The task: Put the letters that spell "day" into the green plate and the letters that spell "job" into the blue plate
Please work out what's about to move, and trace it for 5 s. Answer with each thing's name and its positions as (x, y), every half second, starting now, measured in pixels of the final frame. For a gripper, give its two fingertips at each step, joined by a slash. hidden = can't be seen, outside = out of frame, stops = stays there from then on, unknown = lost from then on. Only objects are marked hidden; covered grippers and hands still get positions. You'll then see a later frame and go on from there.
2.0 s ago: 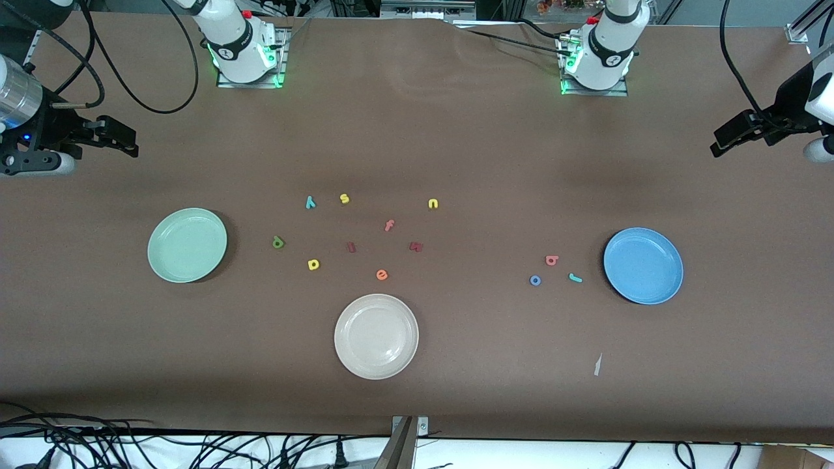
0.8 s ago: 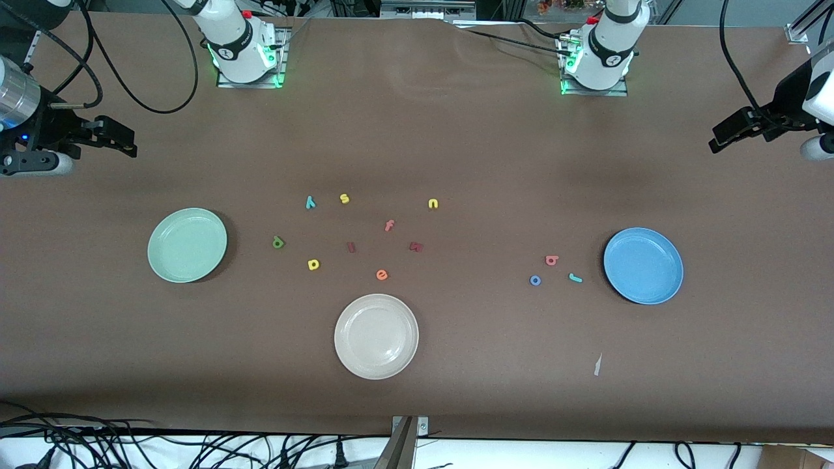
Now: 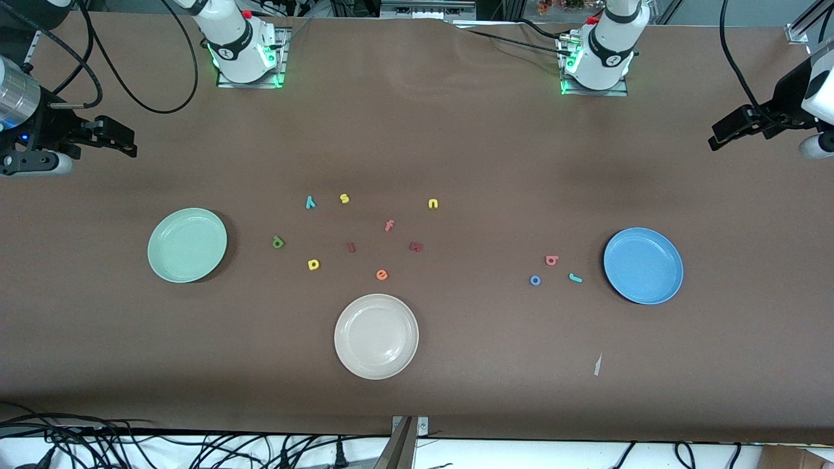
robot's left gripper: (712, 145)/(761, 134) (713, 145)/(762, 134) (714, 145)/(763, 134) (714, 145)/(763, 134) (711, 141)/(760, 131) (714, 141)/(764, 130) (714, 139)/(765, 130) (715, 138)/(767, 131) (729, 137)/(781, 133) stops

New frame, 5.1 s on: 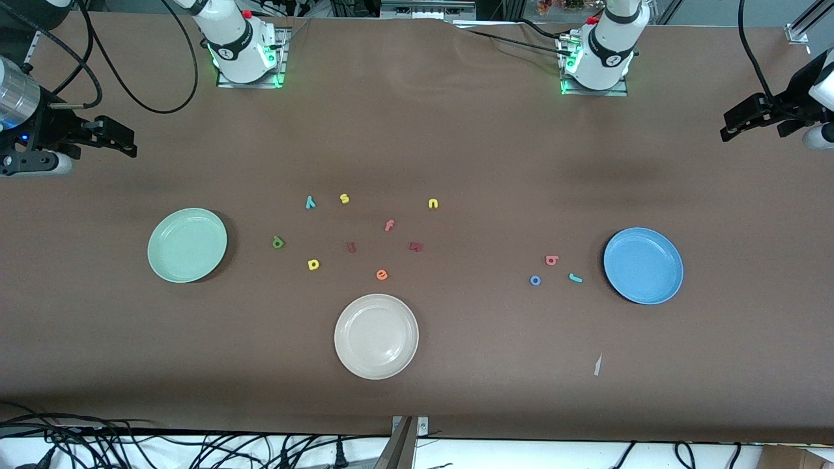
robot's right gripper: (82, 154)/(133, 153) (82, 154)/(133, 153) (82, 154)/(133, 153) (99, 160)/(148, 156) (152, 182)/(196, 175) (217, 213)/(256, 205) (249, 235)/(285, 225) (259, 246)/(291, 231) (262, 253)/(289, 231) (260, 253)/(282, 234) (264, 252)/(280, 238)

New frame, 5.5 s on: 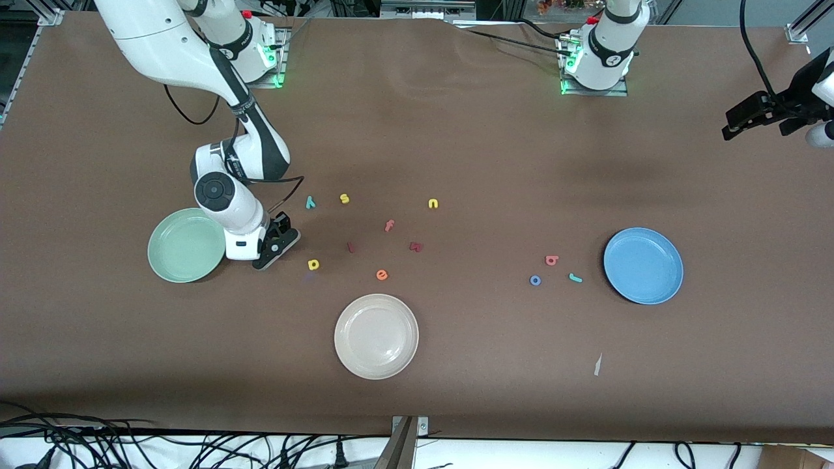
green letter d: (278, 242) (278, 242) (278, 242) (276, 242) (256, 237) (236, 231) (210, 223) (198, 238) hidden (197, 241) (197, 241)
robot's right gripper: (267, 252)/(282, 240) (270, 251)/(281, 242) (272, 250)/(279, 243) (270, 251)/(278, 244) (251, 249)/(260, 243) (234, 236)/(244, 230) (201, 225)/(211, 220) (180, 240)/(194, 234) (198, 244)/(233, 235) (259, 221)/(293, 220) (287, 201)/(319, 201)

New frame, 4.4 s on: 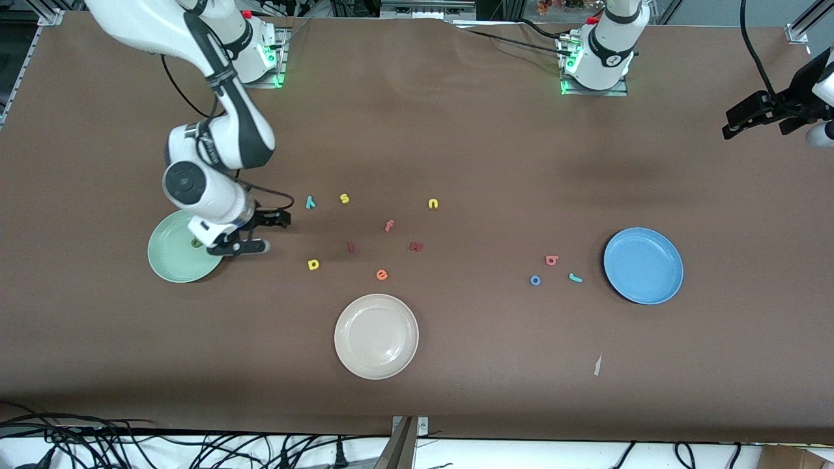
teal letter y: (310, 202) (310, 202) (310, 202) (310, 202) (310, 202) (306, 204) (278, 215) (254, 225) hidden hidden hidden
robot's left gripper: (726, 134)/(779, 130) (716, 130)/(769, 127) (719, 130)/(772, 127) (719, 130)/(772, 127) (720, 130)/(773, 127) (720, 131)/(773, 127) (720, 134)/(773, 131) (718, 138)/(771, 135) (718, 138)/(771, 135) (718, 151)/(769, 148) (663, 194)/(711, 195)
robot's right gripper: (247, 227)/(281, 225) (283, 203)/(315, 203) (292, 199)/(322, 199) (296, 202)/(320, 201) (304, 204)/(314, 204) (306, 205)/(312, 205) (298, 207)/(303, 207) (241, 222)/(247, 221) (179, 236)/(188, 234) (186, 246)/(221, 240) (234, 244)/(270, 244)

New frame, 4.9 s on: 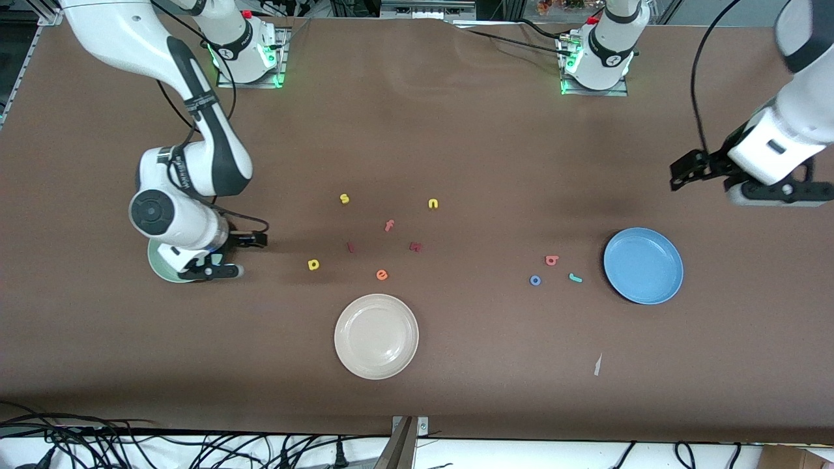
robot's left gripper: (674, 185)/(723, 186) (633, 219)/(676, 222) (584, 242)/(623, 248) (550, 253)/(585, 261) (543, 250)/(577, 258) (541, 246)/(573, 255) (535, 249)/(567, 258) (541, 258)/(557, 263) (549, 260)/(559, 263) (611, 256)/(623, 259) (623, 253)/(645, 260)
robot's right gripper: (223, 246)/(259, 244) (261, 243)/(297, 246) (282, 248)/(317, 251) (287, 253)/(321, 256) (291, 264)/(325, 264) (297, 266)/(323, 265) (302, 266)/(320, 265) (306, 266)/(317, 266) (304, 266)/(315, 266) (291, 263)/(302, 262) (233, 257)/(244, 254)

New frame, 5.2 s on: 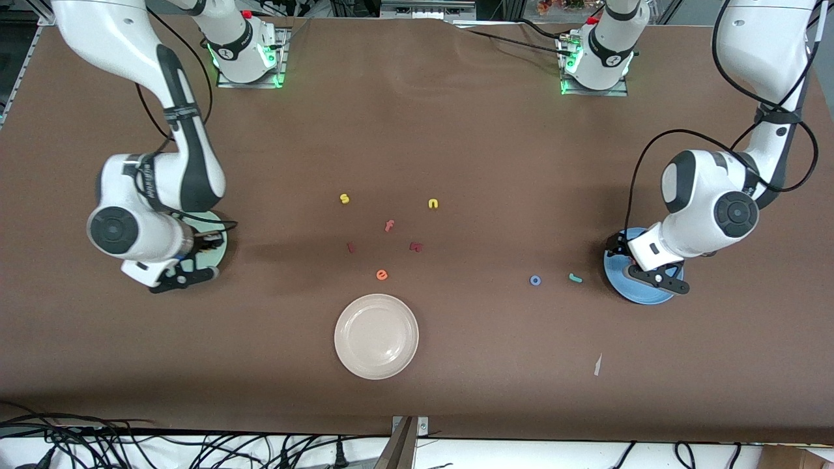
teal letter j: (575, 278) (575, 278) hidden hidden hidden hidden hidden (629, 279) stops
robot's left gripper: (610, 253)/(640, 263) (573, 264)/(598, 275) (564, 267)/(587, 279) (568, 273)/(581, 279) (582, 275)/(594, 280) (631, 264)/(651, 274) (575, 259)/(600, 270) (520, 270)/(544, 279) (519, 274)/(542, 283) (523, 276)/(539, 282) (539, 283)/(549, 286)
robot's right gripper: (201, 249)/(213, 246) (171, 233)/(183, 232) (166, 233)/(195, 230) (174, 241)/(210, 236) (183, 221)/(222, 211) (131, 191)/(179, 184) (78, 170)/(130, 167) (80, 172)/(132, 169) (80, 176)/(132, 172) (78, 179)/(130, 175) (88, 180)/(141, 174)

